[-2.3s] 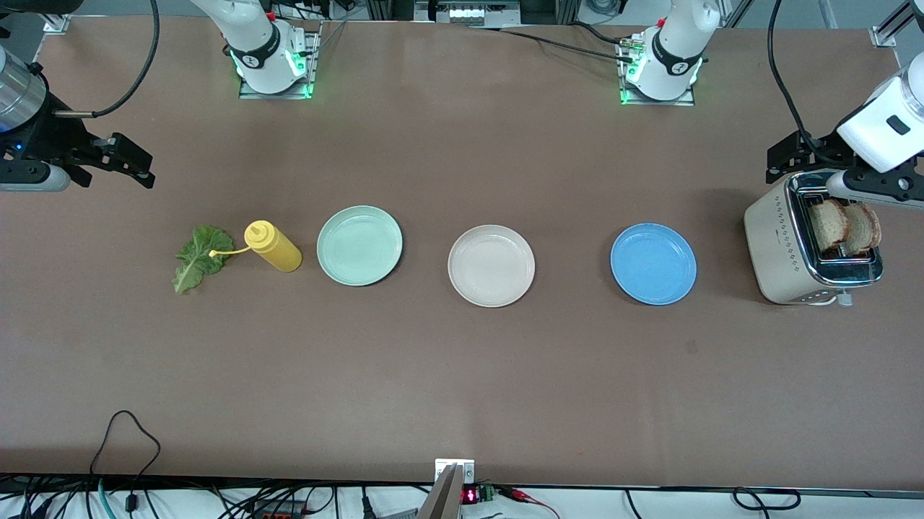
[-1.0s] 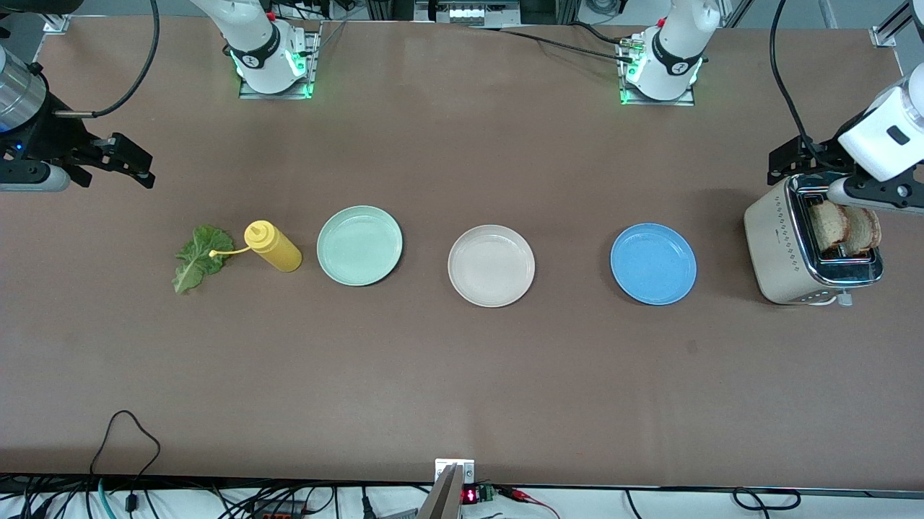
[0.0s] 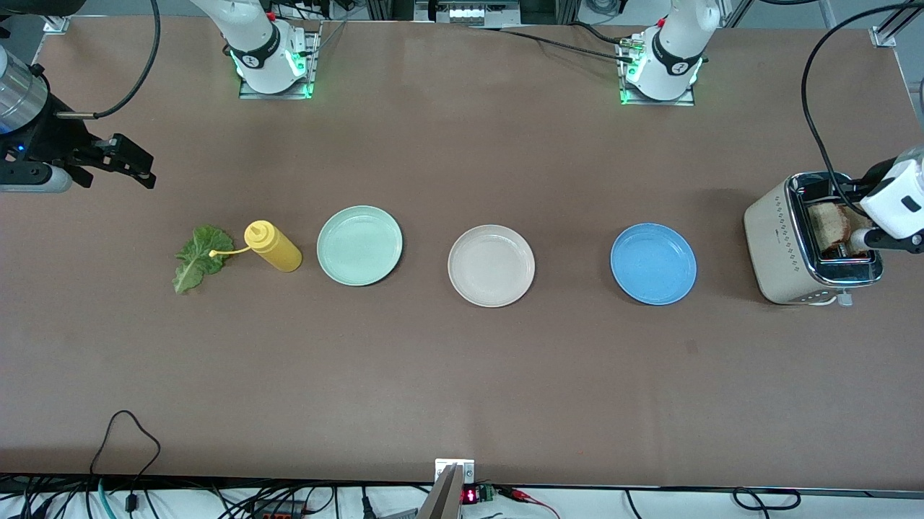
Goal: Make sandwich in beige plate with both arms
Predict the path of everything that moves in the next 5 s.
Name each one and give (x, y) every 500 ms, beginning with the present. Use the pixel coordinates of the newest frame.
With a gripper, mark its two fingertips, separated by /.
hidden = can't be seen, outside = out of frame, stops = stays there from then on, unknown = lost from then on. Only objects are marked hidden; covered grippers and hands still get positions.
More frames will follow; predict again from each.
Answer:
bread slice: (827, 226) (827, 226) (827, 226) (825, 219) (822, 211) (792, 208) (639, 224) (540, 238) (510, 248) (487, 256) (491, 261)
robot's left gripper: (806, 200)/(862, 203) (816, 216)/(868, 219) (817, 219)/(866, 223) (819, 218)/(841, 220) (833, 216)/(838, 216) (832, 179)/(838, 180) (665, 184)/(669, 187) (526, 249)/(529, 250) (508, 258)/(510, 259) (501, 249)/(503, 250) (525, 251)/(540, 267)
robot's right gripper: (92, 183)/(150, 184) (95, 185)/(153, 186) (103, 184)/(160, 183) (108, 188)/(163, 180) (120, 207)/(159, 182) (157, 225)/(178, 187) (198, 247)/(208, 205) (230, 258)/(237, 219) (246, 267)/(253, 229) (273, 273)/(279, 234) (288, 276)/(294, 238)

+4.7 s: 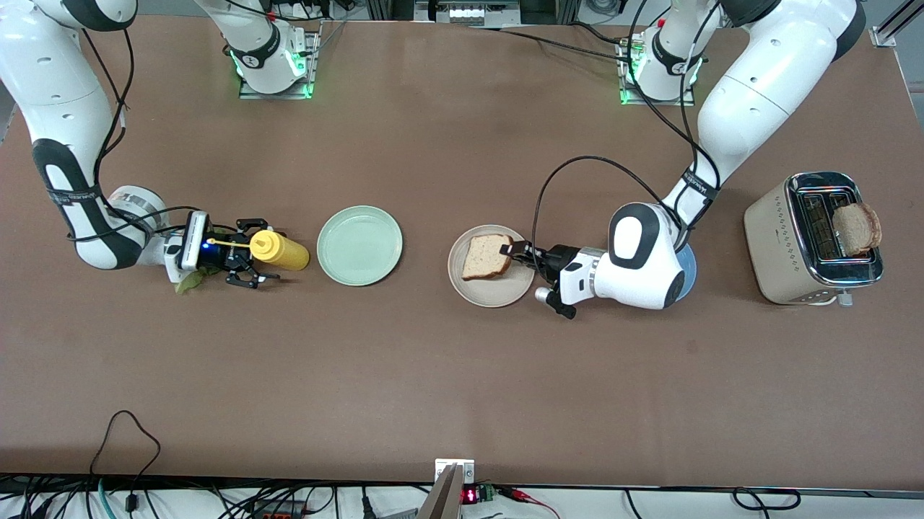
yellow squeeze bottle: (279, 251) (284, 252) (284, 256) (281, 281) (314, 298) (350, 298) (376, 291) (416, 275) (425, 277) (401, 295) (371, 304)
robot's left gripper: (500, 249)/(505, 252) (539, 245)/(560, 269) (598, 236)/(631, 263) (670, 221)/(714, 246) (748, 204)/(803, 223) (789, 186)/(849, 196) (782, 176)/(841, 187) (779, 171)/(837, 182) (777, 170)/(836, 181) (776, 170)/(834, 181) (770, 170)/(828, 182)
robot's right gripper: (279, 274)/(285, 236) (291, 276)/(296, 238) (295, 271)/(298, 246) (283, 295)/(287, 272) (315, 317)/(319, 296) (346, 318)/(348, 297) (375, 306)/(376, 286) (420, 286)/(420, 269) (431, 288)/(430, 272) (401, 309)/(405, 293) (378, 316)/(384, 297)

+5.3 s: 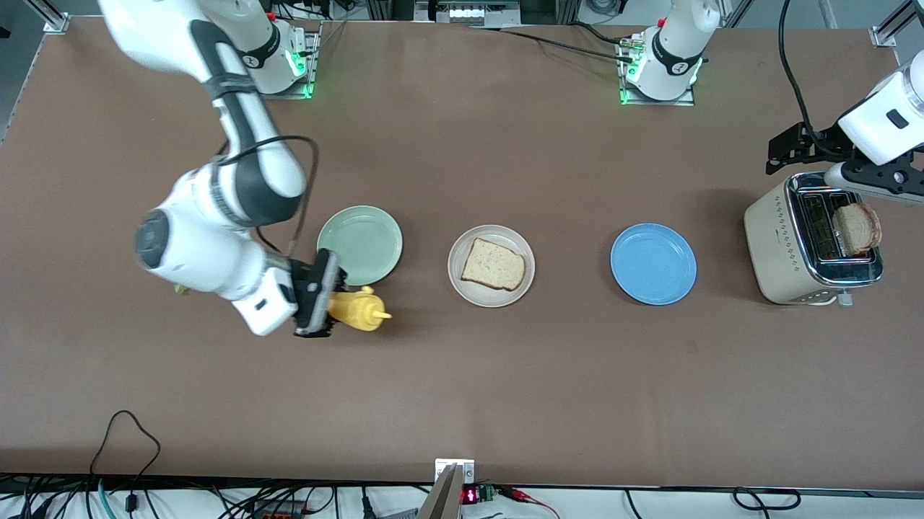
yellow squeeze bottle: (355, 308) (303, 280) (272, 258) (271, 251) (269, 250) (259, 248) stops
robot's right gripper: (344, 320)/(350, 300) (314, 294)/(318, 275) (277, 268)/(280, 249) (281, 258)/(282, 240) (277, 265)/(280, 235) (251, 272)/(254, 234) (224, 263)/(226, 225) (188, 266)/(192, 227) (156, 273)/(171, 237) (133, 281)/(165, 258) (148, 265)/(188, 261)

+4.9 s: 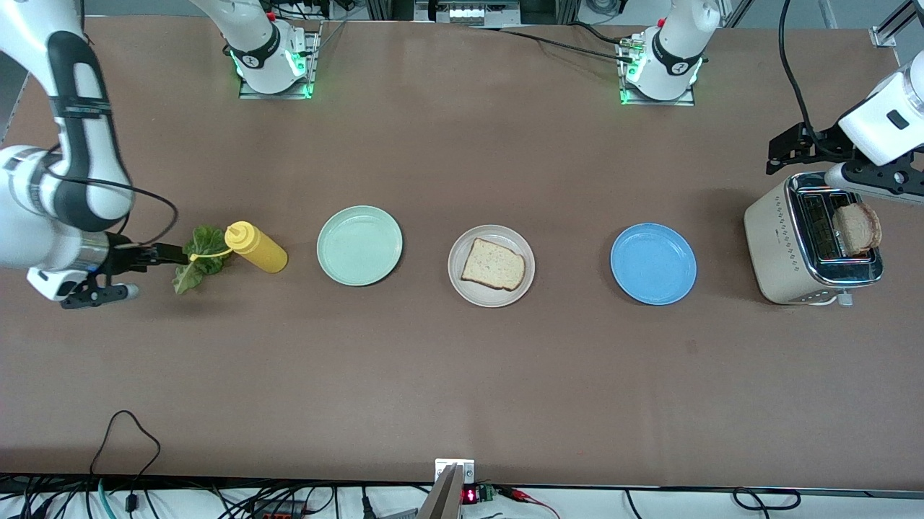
green lettuce leaf: (202, 257) (202, 257) (202, 257) (200, 256) (177, 249) (147, 243) (127, 241) hidden hidden (468, 265) (480, 269)
robot's right gripper: (144, 268)/(182, 260) (157, 270)/(197, 269) (160, 279)/(199, 278) (166, 283)/(180, 282) (167, 284)/(169, 284) (123, 265)/(124, 263) (162, 265)/(163, 263) (283, 243)/(283, 241) (396, 246)/(397, 244) (474, 270)/(475, 268) (499, 282)/(499, 280)

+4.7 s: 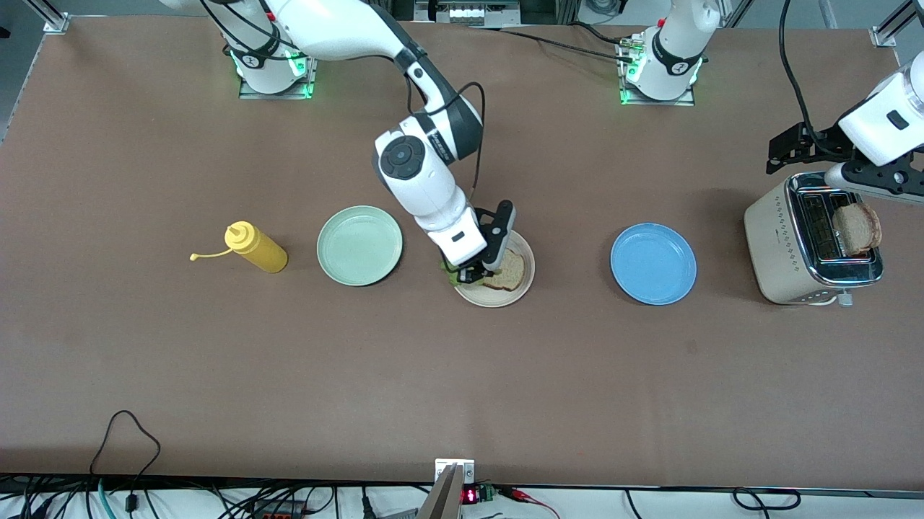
bread slice: (859, 228) (859, 228) (859, 228) (859, 228) (859, 228) (859, 228) (859, 228) (859, 228) (865, 221) (847, 196) (724, 200)
green lettuce leaf: (468, 265) (486, 271) (497, 277) stops
robot's left gripper: (770, 169)/(828, 181) (770, 169)/(828, 181) (770, 169)/(828, 181) (770, 169)/(828, 181) (790, 180)/(846, 187) (863, 215)/(916, 214) (861, 227)/(901, 230) (854, 224)/(871, 225) (871, 219)/(877, 220) (894, 170)/(900, 172) (741, 180)/(745, 183)
robot's right gripper: (488, 275)/(489, 273) (505, 280)/(505, 279) (508, 278)/(517, 260) (428, 274)/(459, 236) (321, 271)/(367, 242) (246, 266)/(300, 251) (228, 265)/(283, 252) (191, 258)/(246, 249) (149, 243)/(205, 238) (138, 201)/(196, 201) (133, 183)/(190, 184)

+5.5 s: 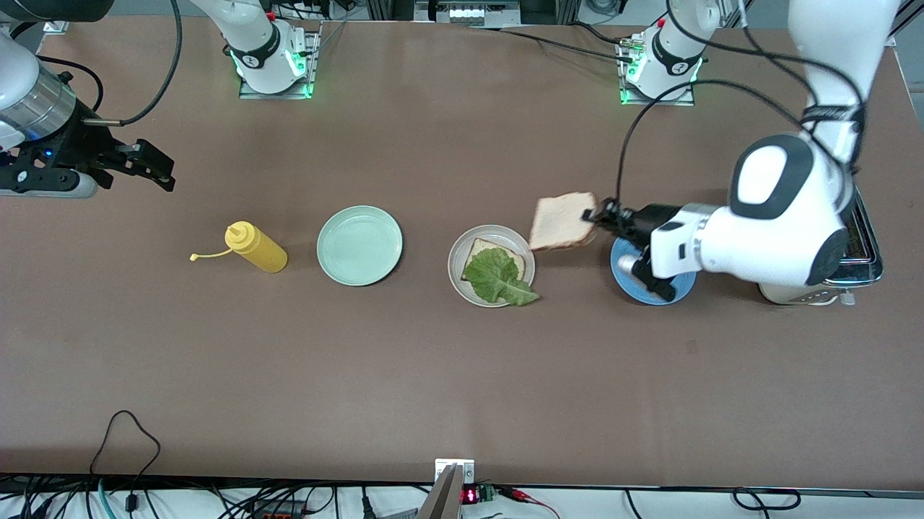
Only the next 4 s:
bread slice: (563, 221) (532, 238) (501, 256) stops
robot's left gripper: (583, 215)/(586, 217) (522, 252)/(524, 254) (512, 251)/(513, 253) (514, 253)/(517, 256) (515, 253)/(529, 269) (535, 251)/(554, 277) (578, 240)/(605, 267) (649, 221)/(691, 244) (726, 206)/(781, 223)
robot's right gripper: (112, 185)/(169, 187) (111, 181)/(168, 183) (103, 174)/(160, 176) (98, 176)/(156, 175) (94, 169)/(153, 167) (93, 168)/(153, 166) (87, 166)/(148, 164) stops

